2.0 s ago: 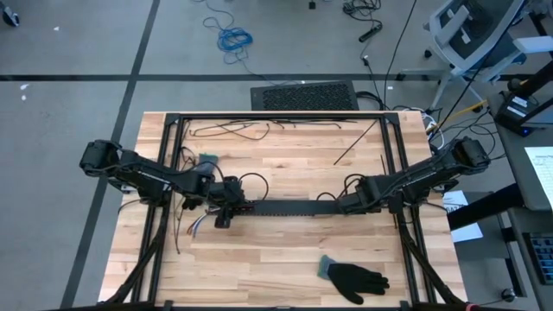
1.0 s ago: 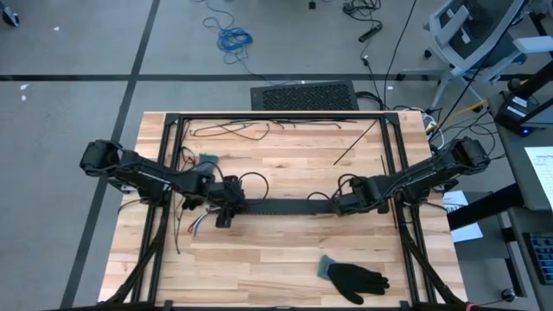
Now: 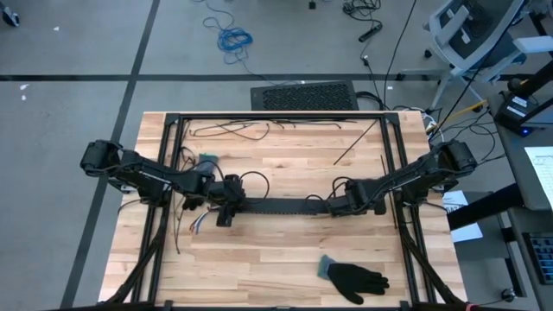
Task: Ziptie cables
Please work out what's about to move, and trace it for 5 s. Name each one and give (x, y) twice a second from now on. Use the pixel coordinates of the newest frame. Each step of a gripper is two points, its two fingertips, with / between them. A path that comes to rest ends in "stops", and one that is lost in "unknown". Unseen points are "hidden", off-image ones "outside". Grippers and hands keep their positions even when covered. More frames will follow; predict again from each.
robot's left gripper: (245, 201)/(243, 212) (246, 201)/(244, 212) (246, 201)/(244, 217) (249, 196)/(247, 215) (229, 195)/(226, 213) (226, 196)/(226, 213) (229, 201)/(228, 210) (229, 200)/(228, 211) (233, 197)/(232, 216) stops
robot's right gripper: (351, 207)/(351, 207) (356, 202)/(356, 202) (356, 200)/(356, 200) (356, 200)/(356, 200) (356, 200)/(356, 200) (357, 199)/(357, 199) (357, 199)/(357, 199) (366, 190)/(366, 190) stops

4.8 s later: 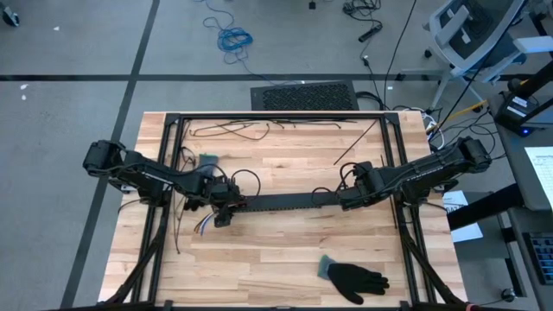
multicolored cable bundle: (250, 205) (250, 205) (250, 205) (250, 205) (248, 205) (242, 205) (241, 205) (240, 205) (239, 205) (237, 205) (244, 205)
black zip tie: (178, 227) (178, 227) (178, 227) (178, 227) (177, 227) (174, 225) (172, 225) stops
robot's right gripper: (363, 187)/(363, 187) (368, 189)/(368, 189) (371, 189)/(371, 189) (379, 195)/(379, 195) (368, 194)/(368, 194) (340, 192)/(340, 192) (347, 194)/(347, 194) (350, 194)/(350, 194) (362, 192)/(362, 192) (333, 190)/(333, 190) (343, 193)/(343, 193)

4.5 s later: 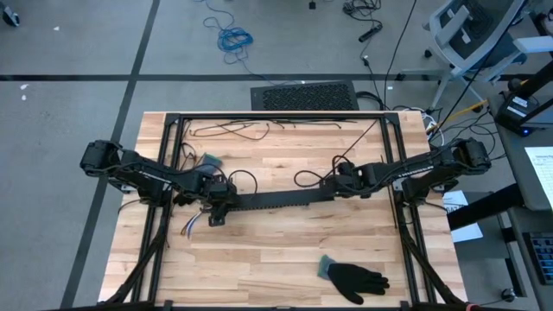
black slotted cable duct: (278, 199) (287, 201) (296, 203) (304, 205) stops
multicolored cable bundle: (237, 205) (244, 205) (251, 205) (258, 206) (258, 206) (253, 206) stops
robot's left gripper: (226, 200)/(226, 213) (225, 200)/(225, 213) (238, 198)/(237, 211) (250, 202)/(249, 215) stops
robot's right gripper: (333, 190)/(333, 190) (343, 193)/(343, 193) (353, 196)/(353, 196) (369, 195)/(369, 195) (364, 204)/(364, 204) (351, 205)/(351, 205) (363, 203)/(363, 203) (352, 205)/(352, 205) (362, 201)/(362, 201) (350, 205)/(350, 205) (345, 201)/(345, 201)

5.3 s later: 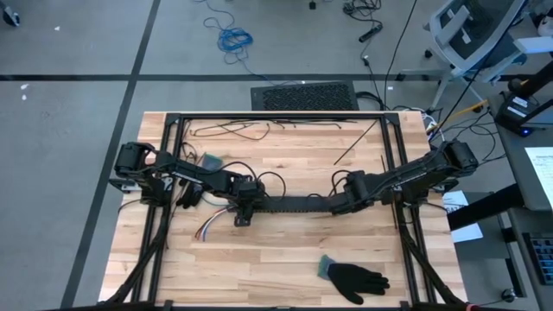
robot's right gripper: (357, 199)/(357, 199) (353, 201)/(353, 201) (351, 191)/(351, 191) (361, 203)/(361, 203) (345, 201)/(345, 201) (356, 202)/(356, 202) (345, 201)/(345, 201) (344, 203)/(344, 203) (360, 209)/(360, 209) (346, 206)/(346, 206) (354, 209)/(354, 209)

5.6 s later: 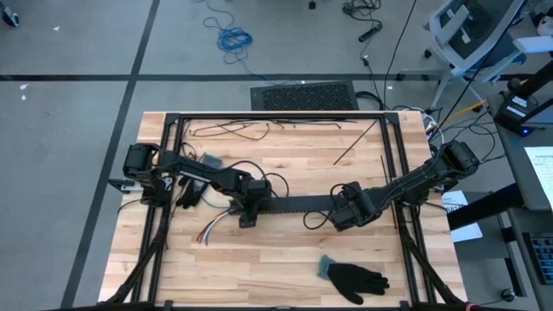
robot's left gripper: (253, 204)/(253, 221) (243, 194)/(244, 213) (229, 200)/(231, 218) (235, 203)/(236, 220) stops
robot's right gripper: (352, 207)/(352, 207) (352, 206)/(352, 206) (353, 206)/(353, 206) (353, 206)/(353, 206) (353, 206)/(353, 206) (353, 206)/(353, 206) (353, 206)/(353, 206) (353, 206)/(353, 206) (372, 196)/(372, 196) (354, 197)/(354, 197) (346, 200)/(346, 200)

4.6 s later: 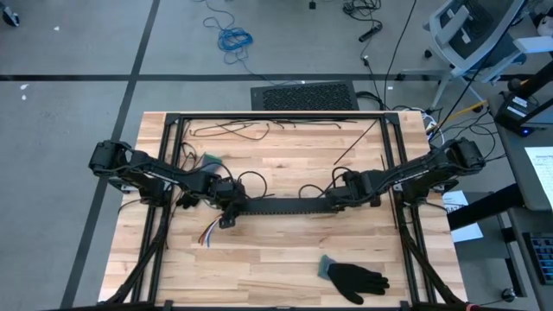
black slotted cable duct: (291, 206) (289, 205) (287, 206) (273, 210) stops
robot's left gripper: (237, 204)/(238, 217) (237, 204)/(238, 217) (237, 204)/(237, 217) (230, 202)/(229, 215) (240, 202)/(239, 218) (231, 179)/(233, 196) (207, 174)/(211, 191) (202, 182)/(206, 199) (211, 189)/(213, 205) (215, 192)/(217, 209) (221, 191)/(224, 208)
robot's right gripper: (348, 199)/(348, 199) (351, 201)/(351, 201) (333, 202)/(333, 202) (352, 205)/(352, 205) (350, 205)/(350, 205) (347, 210)/(347, 210) (338, 214)/(338, 214) stops

